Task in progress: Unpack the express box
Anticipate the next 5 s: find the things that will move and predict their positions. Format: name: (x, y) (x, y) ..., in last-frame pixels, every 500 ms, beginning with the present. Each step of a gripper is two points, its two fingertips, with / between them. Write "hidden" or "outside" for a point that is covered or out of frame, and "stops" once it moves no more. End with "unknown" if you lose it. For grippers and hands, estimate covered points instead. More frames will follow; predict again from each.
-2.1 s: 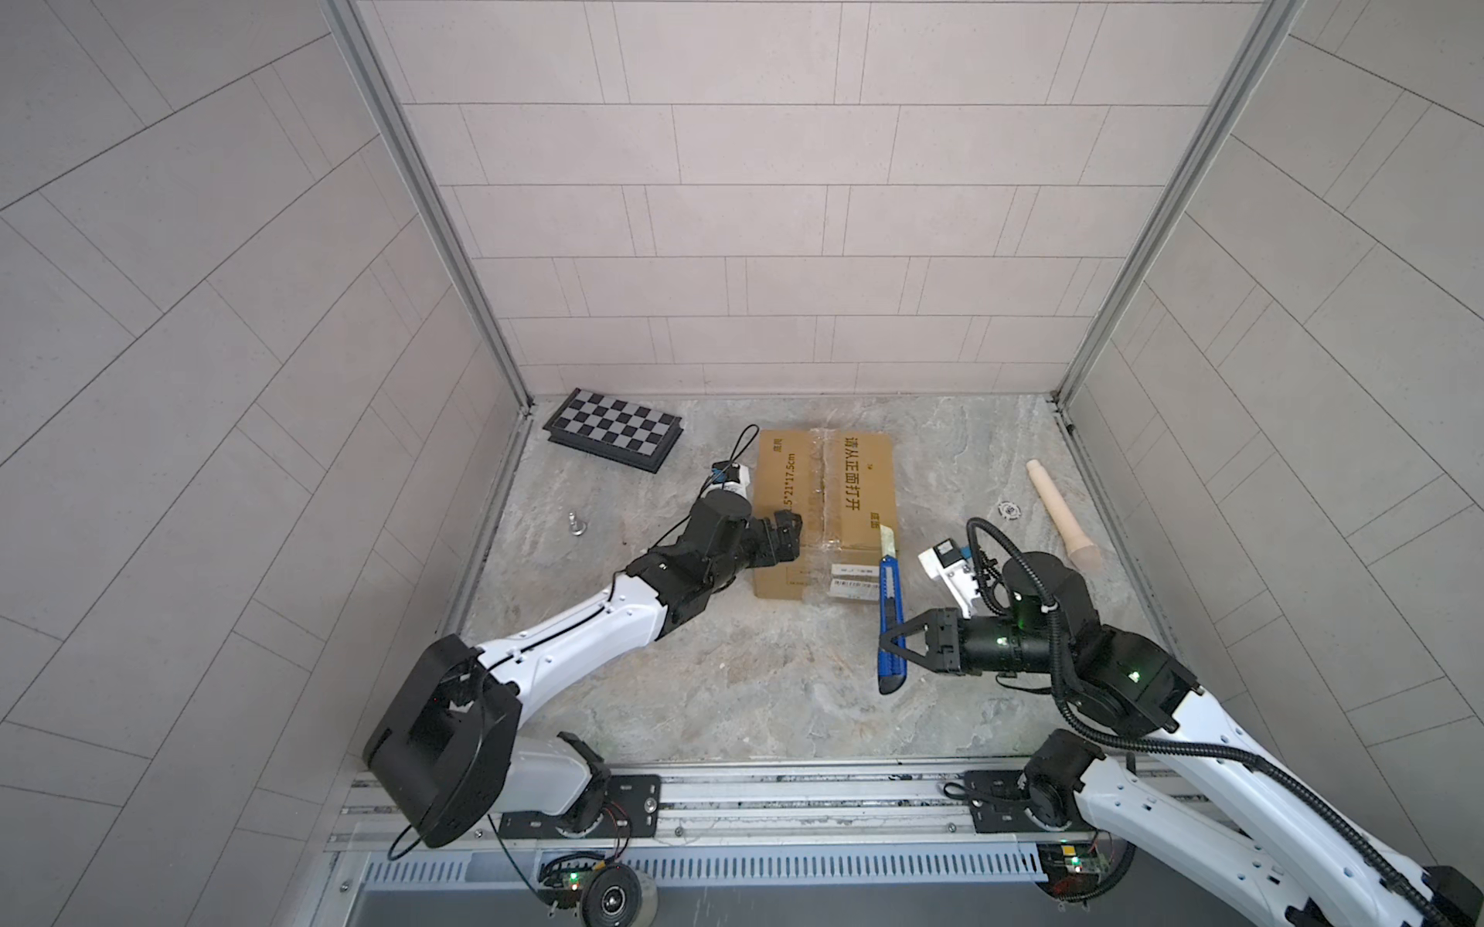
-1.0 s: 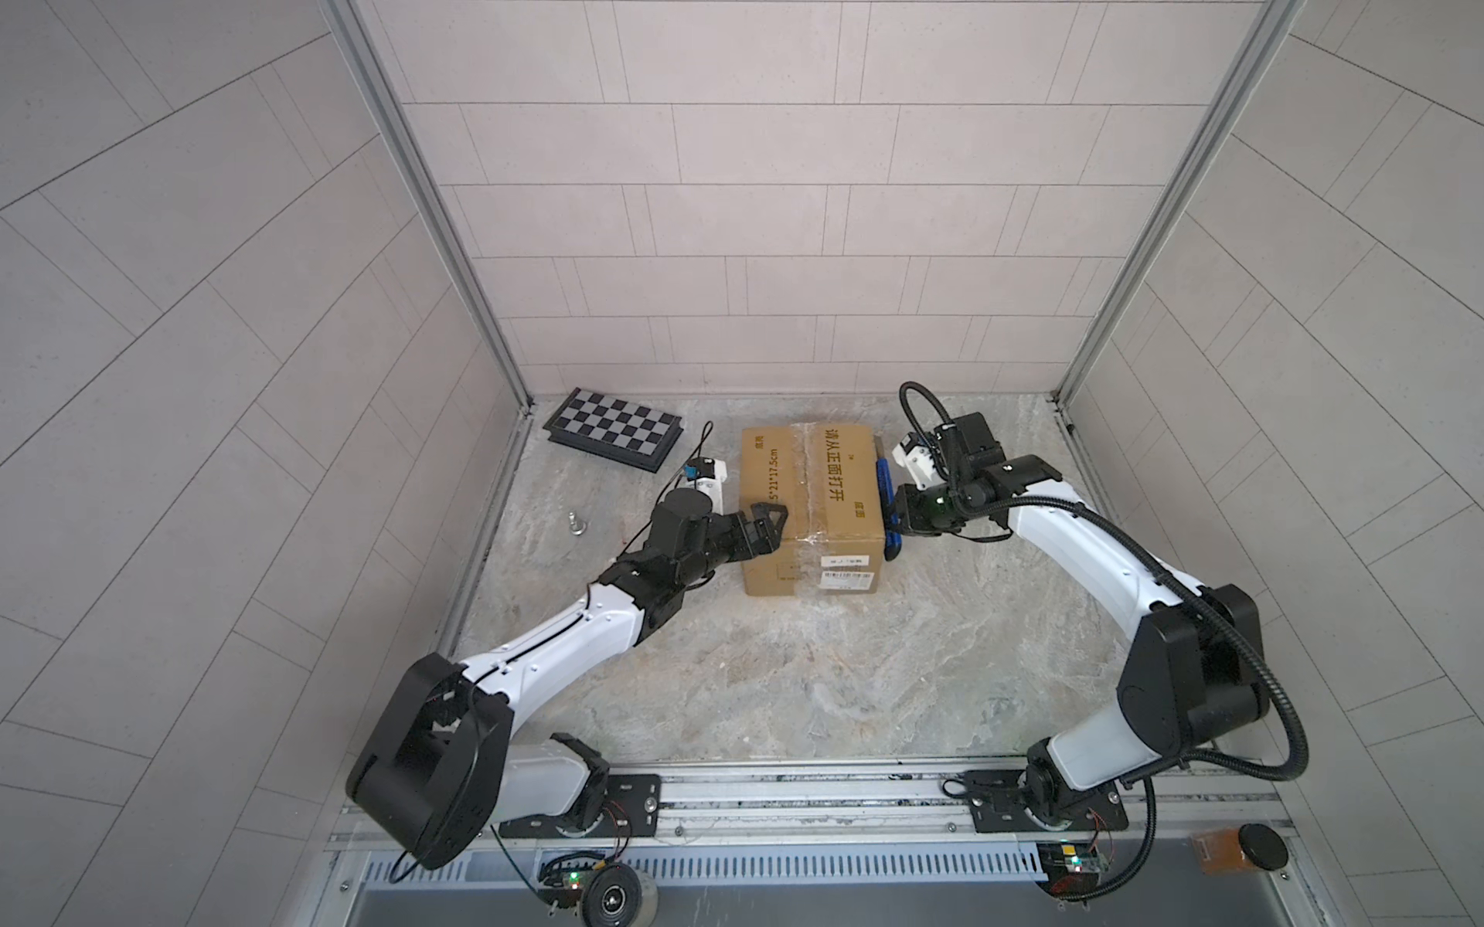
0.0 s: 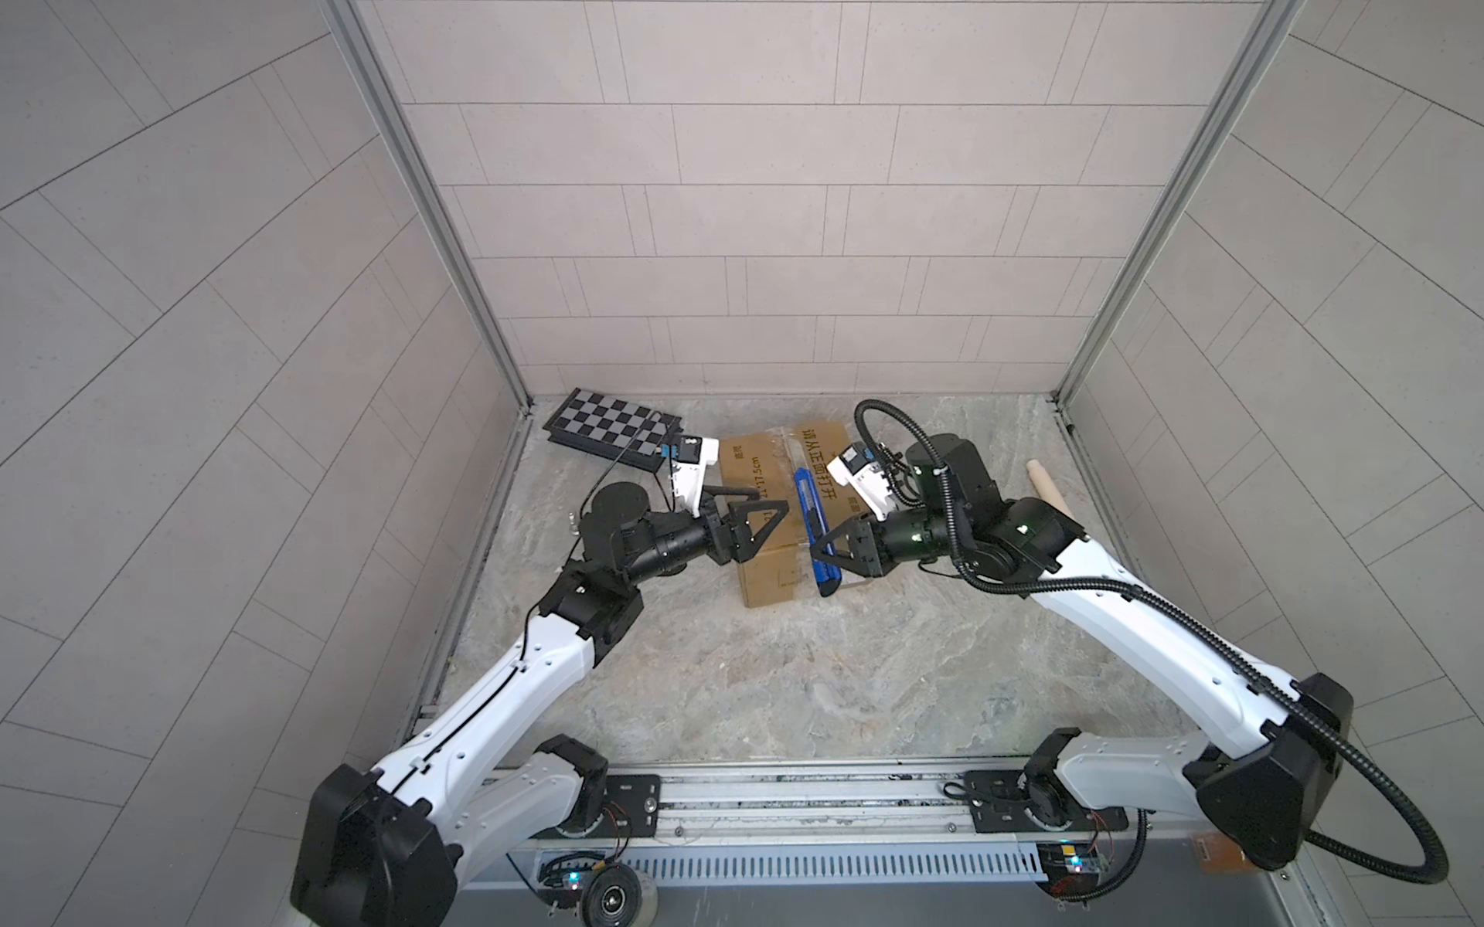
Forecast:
blue utility knife: (814, 524) (786, 535) (782, 532) (770, 519) (756, 501) (750, 496) (780, 513) (836, 557) (860, 597) stops
left gripper: (788, 503)/(758, 491) (795, 503)/(768, 487) (788, 490)/(773, 484) (769, 477)/(760, 473) (745, 461)/(736, 457) (739, 453)/(729, 450) (737, 461)/(729, 458) (742, 486)/(737, 485) (751, 508)/(749, 514) stops
right gripper: (814, 547)/(823, 552) (791, 556)/(800, 561) (784, 555)/(793, 561) (788, 540)/(800, 555) (790, 519)/(805, 543) (767, 513)/(782, 535) (792, 525)/(804, 545) (842, 571)/(851, 584) (865, 610)/(874, 622) stops

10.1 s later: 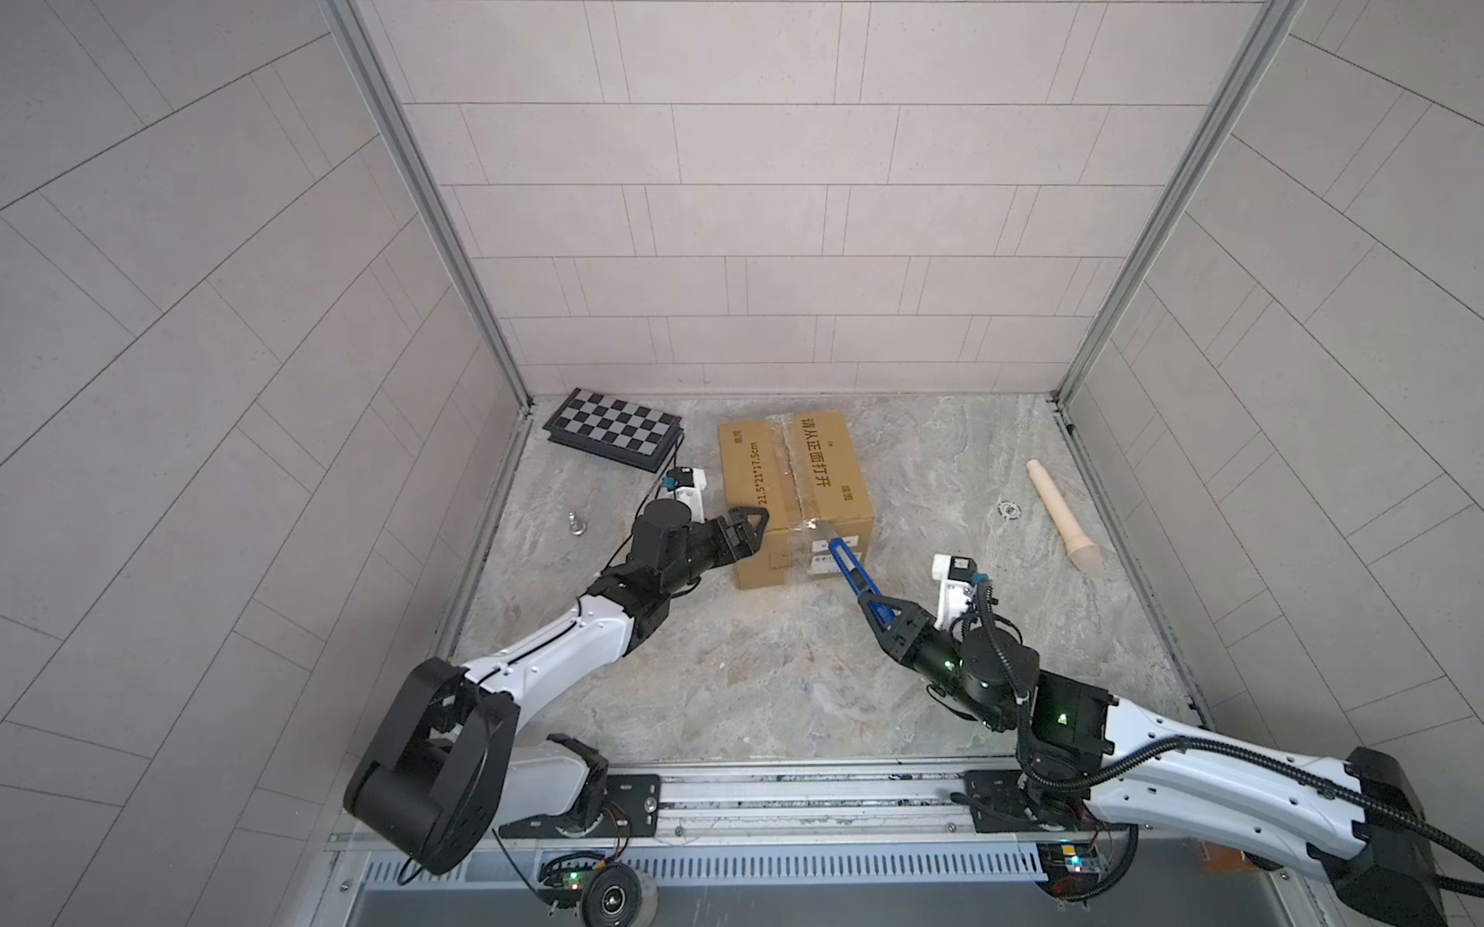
blue utility knife: (860, 582) (858, 584) (860, 584) (854, 581) (846, 577) (851, 576) (848, 571) (841, 565) (833, 562) stops
right gripper: (863, 596)/(872, 607) (863, 598)/(872, 610) (863, 598)/(872, 610) (857, 593)/(866, 605) (849, 586)/(858, 598) (855, 587)/(864, 598) (851, 581)/(860, 593) (843, 574)/(852, 586) (834, 572)/(843, 584) stops

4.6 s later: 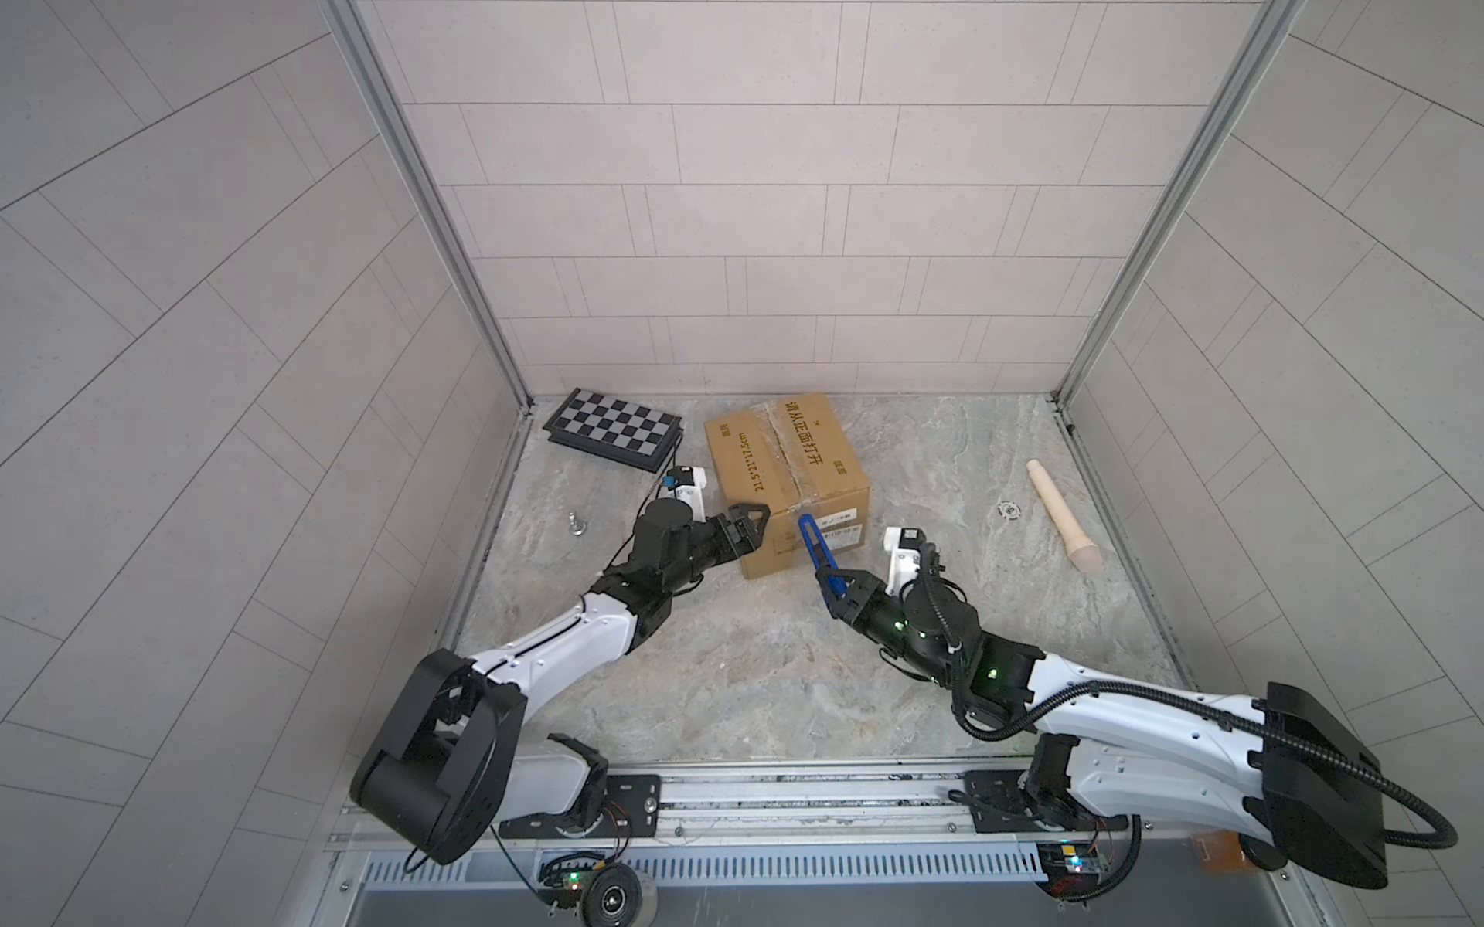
brown cardboard box: (788, 482) (791, 483) (793, 484) (791, 484) (786, 486) (785, 489) (782, 496) (771, 508) (763, 517) stops
blue utility knife: (823, 559) (828, 560) (835, 559) (873, 533) (876, 552) (886, 494) (893, 458) (887, 507) (885, 513) (869, 472) (896, 523)
left gripper: (768, 508)/(765, 514) (770, 510)/(768, 517) (772, 511)/(769, 518) (764, 486)/(762, 493) (757, 449)/(755, 456) (733, 458)/(729, 464) (731, 481)/(727, 487) (745, 465)/(743, 472) (725, 445)/(722, 451) (715, 502)/(713, 509) (728, 491)/(726, 498)
right gripper: (823, 570)/(832, 582) (829, 571)/(838, 583) (837, 571)/(847, 582) (878, 547)/(886, 552) (885, 566)/(892, 569) (895, 508)/(902, 509) (903, 465)/(908, 468) (898, 512)/(904, 517) (897, 526)/(904, 528) (878, 481)/(885, 483) (905, 539)/(912, 540)

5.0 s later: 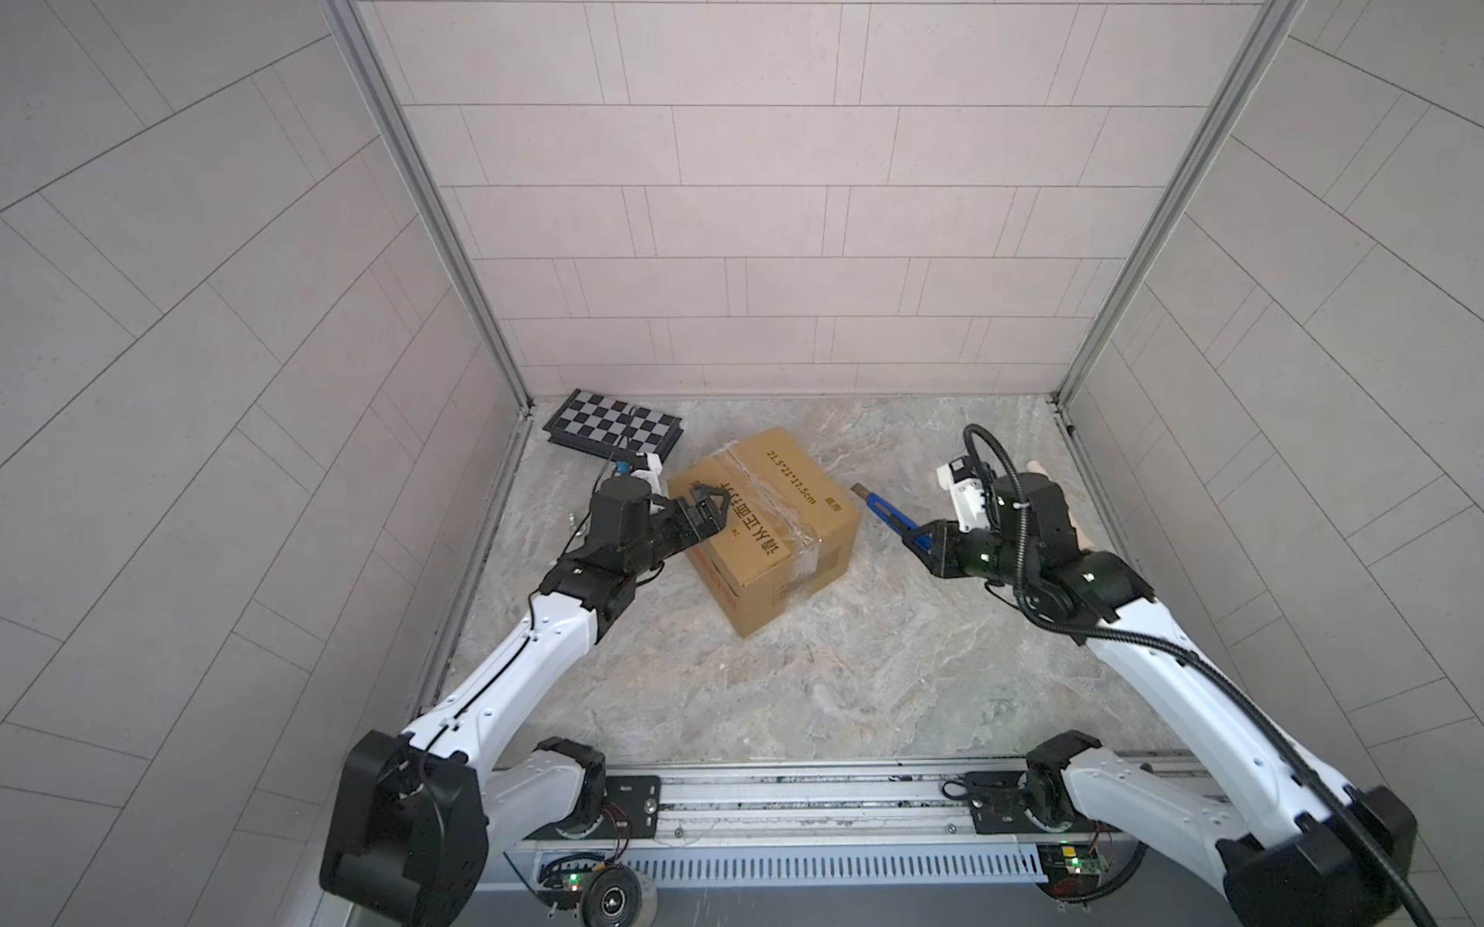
blue utility knife: (895, 519) (904, 582) (895, 583) (887, 583) (881, 584) (879, 582) (879, 583) (879, 585) (878, 586) (873, 583) (862, 580)
right gripper: (904, 535)/(911, 535) (911, 593)/(921, 605) (903, 595)/(912, 607) (895, 597)/(904, 608) (890, 598)/(900, 610) (890, 598)/(900, 610) (890, 599)/(900, 610) (890, 600)/(900, 612) (889, 599)/(899, 611) (885, 595)/(894, 606) (872, 592)/(882, 603)

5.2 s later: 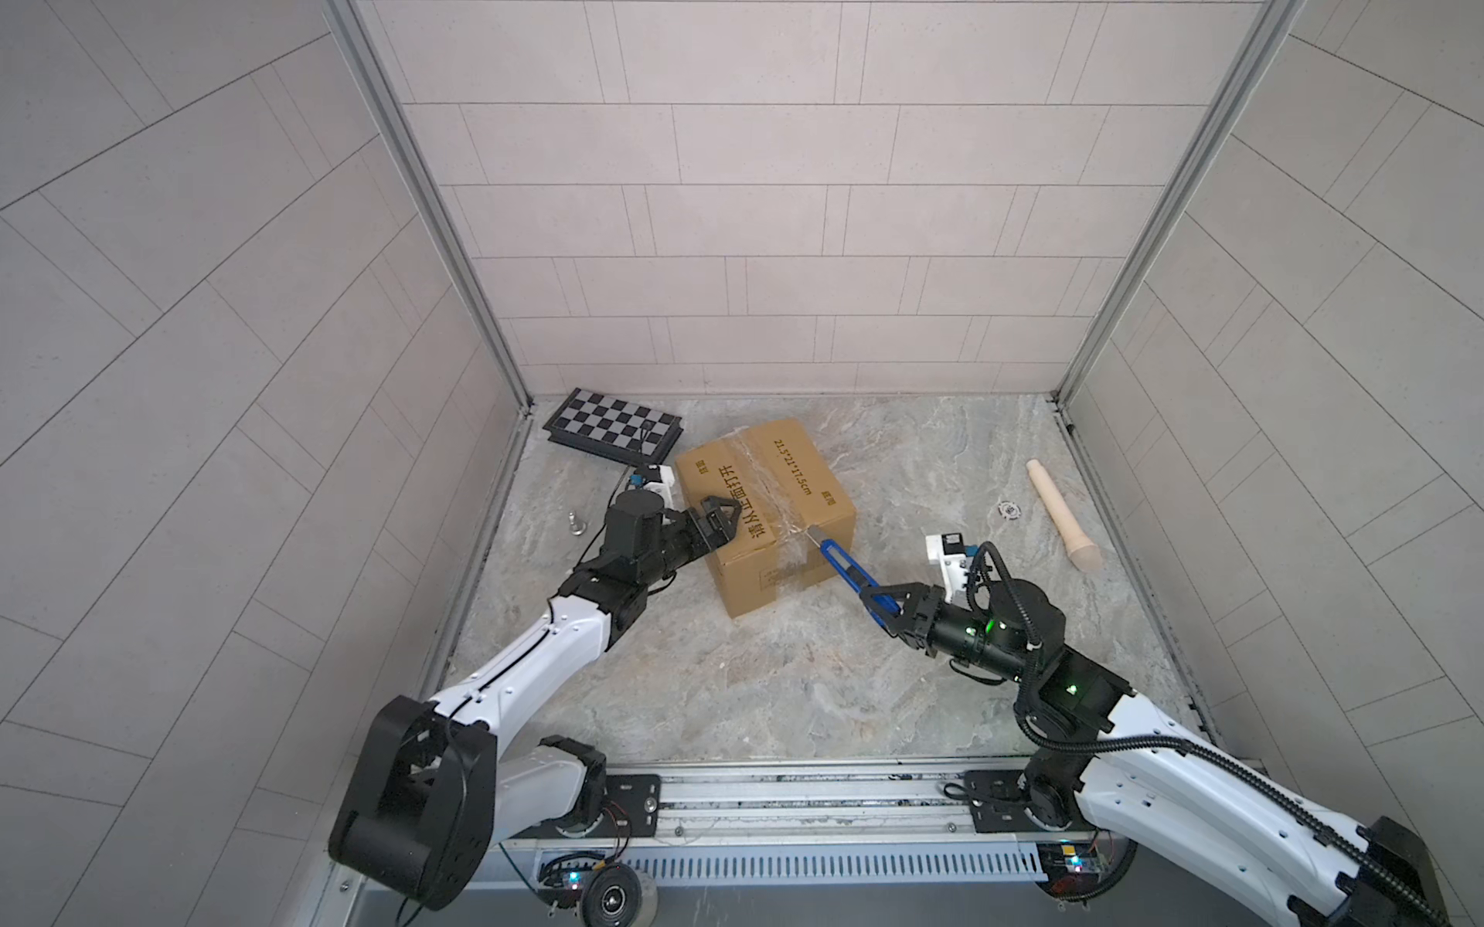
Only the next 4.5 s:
brown cardboard box: (765, 512) (768, 503) (766, 499) (768, 496) (773, 499) (777, 501) (785, 503) (797, 507) (805, 503) (821, 503)
blue utility knife: (858, 579) (844, 572) (830, 569) (828, 565) (830, 564) (832, 563) (826, 563) (826, 565) (811, 569) (826, 563)
left gripper: (740, 503)/(737, 510) (742, 503)/(740, 510) (742, 503)/(740, 510) (745, 503)/(742, 510) (748, 500)/(746, 507) (751, 498)/(749, 505) (762, 503)/(760, 510) (769, 503)/(767, 510) (779, 509)/(777, 516) (795, 517)/(793, 524)
right gripper: (867, 591)/(876, 603) (851, 582)/(860, 593) (834, 580)/(843, 589) (833, 575)/(842, 584) (835, 573)/(844, 583) (837, 572)/(846, 582) (828, 572)/(838, 582) (828, 577)/(837, 586) (800, 585)/(812, 592) (816, 575)/(828, 582)

